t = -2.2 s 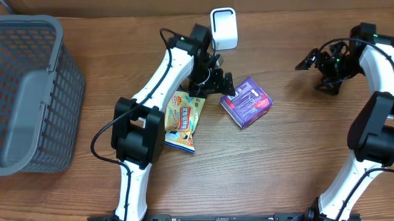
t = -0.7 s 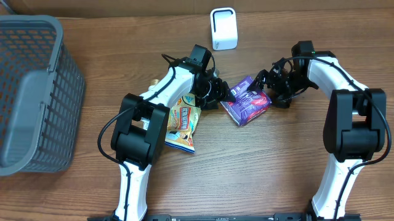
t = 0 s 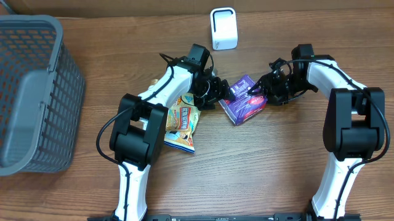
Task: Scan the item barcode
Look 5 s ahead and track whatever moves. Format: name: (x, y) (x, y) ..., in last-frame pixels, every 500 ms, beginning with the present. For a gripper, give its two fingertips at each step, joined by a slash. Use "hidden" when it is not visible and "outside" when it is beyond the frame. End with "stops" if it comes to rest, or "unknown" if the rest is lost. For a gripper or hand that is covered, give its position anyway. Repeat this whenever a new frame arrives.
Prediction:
purple and pink packet: (243, 99) (260, 94) (284, 99) (267, 106) (247, 106) (230, 98) (229, 98) (228, 98) (226, 97) (223, 94) (224, 66)
robot's left gripper: (216, 106)/(232, 98) (222, 100)/(239, 95) (208, 91)/(226, 86) (188, 88)/(208, 84) (179, 91)/(200, 87) (178, 92)/(201, 88) (177, 92)/(201, 88) stops
robot's right gripper: (249, 94)/(256, 100) (272, 84)/(273, 85) (291, 86)/(295, 87) (265, 97)/(275, 97) (221, 93)/(251, 94) (245, 71)/(274, 78) (239, 83)/(261, 92) (238, 88)/(252, 95) (238, 89)/(246, 93) (238, 89)/(238, 90) (244, 62)/(244, 62)

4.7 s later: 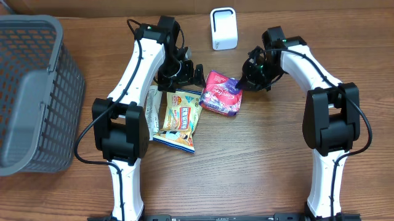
purple and pink packet: (221, 93) (225, 47) (228, 20) (229, 18) (317, 37) (389, 66) (393, 71) stops
robot's right gripper: (238, 88)/(238, 88) (245, 40)/(245, 40) (245, 19)/(245, 19) (249, 23)/(249, 23) (353, 40)/(353, 40) outside outside outside outside outside outside

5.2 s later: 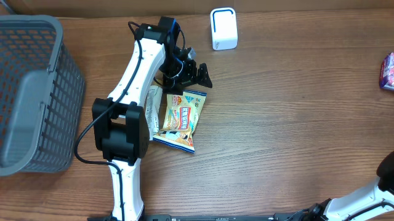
yellow wet wipes pack: (181, 120) (181, 120) (181, 120) (181, 120) (181, 120) (181, 120) (181, 120) (184, 122) (191, 125) stops
robot's left gripper: (184, 93)/(209, 86) (173, 85)/(201, 79) (159, 87)/(190, 82) (147, 94)/(180, 90) (132, 95)/(165, 89) (156, 103)/(178, 99) (170, 114)/(187, 114) (184, 127)/(185, 127) (187, 135)/(187, 135) (196, 102)/(197, 102) (196, 96)/(198, 96)

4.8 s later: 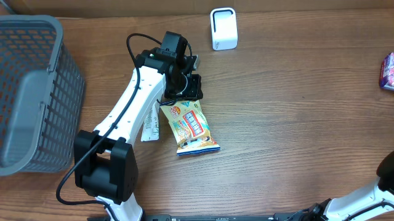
yellow wet wipes pack: (190, 124) (190, 125) (188, 127) (179, 135) (174, 140) (175, 142) (176, 143) (175, 144) (175, 143) (206, 125) (206, 125)
robot's left gripper: (195, 96)/(199, 96) (197, 103)/(197, 103) (190, 118)/(190, 118) (184, 123)/(184, 123) (180, 122)/(180, 122) (180, 150)/(181, 150) (174, 155)/(174, 155) (179, 126)/(179, 126) (173, 139)/(173, 139) (202, 125)/(202, 125) (216, 127)/(216, 127)

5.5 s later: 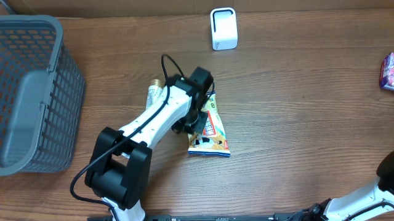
yellow wet wipes pack: (207, 125) (209, 128) (211, 132) (213, 136) (214, 138) (214, 138) (216, 132) (223, 123) (227, 120) stops
robot's left gripper: (190, 133)/(190, 133) (229, 144)/(229, 144) (222, 126)/(222, 126) (199, 121)/(199, 121) (206, 120)/(206, 120) (208, 123)/(208, 123) (219, 137)/(219, 137) (235, 119)/(235, 119) (258, 107)/(258, 107) (208, 99)/(208, 99) (213, 118)/(213, 118)

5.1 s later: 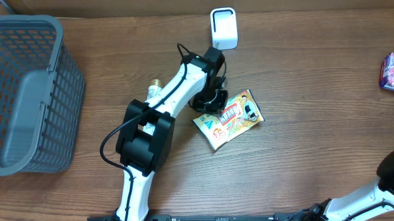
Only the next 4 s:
yellow wet wipes pack: (229, 120) (240, 118) (254, 114) (254, 114) (254, 114) (254, 114) (254, 114) (254, 114) (263, 114)
robot's left gripper: (221, 114)/(221, 114) (249, 111)/(249, 111) (274, 107)/(274, 107) (242, 78)/(246, 78) (160, 68)/(190, 65) (169, 71)/(188, 68) (227, 79)/(227, 79) (236, 93)/(237, 93) (233, 107)/(233, 107)
robot's right gripper: outside outside outside outside outside (379, 30)/(385, 58) (274, 89)/(274, 89) (271, 108)/(271, 108) (280, 115)/(280, 115)

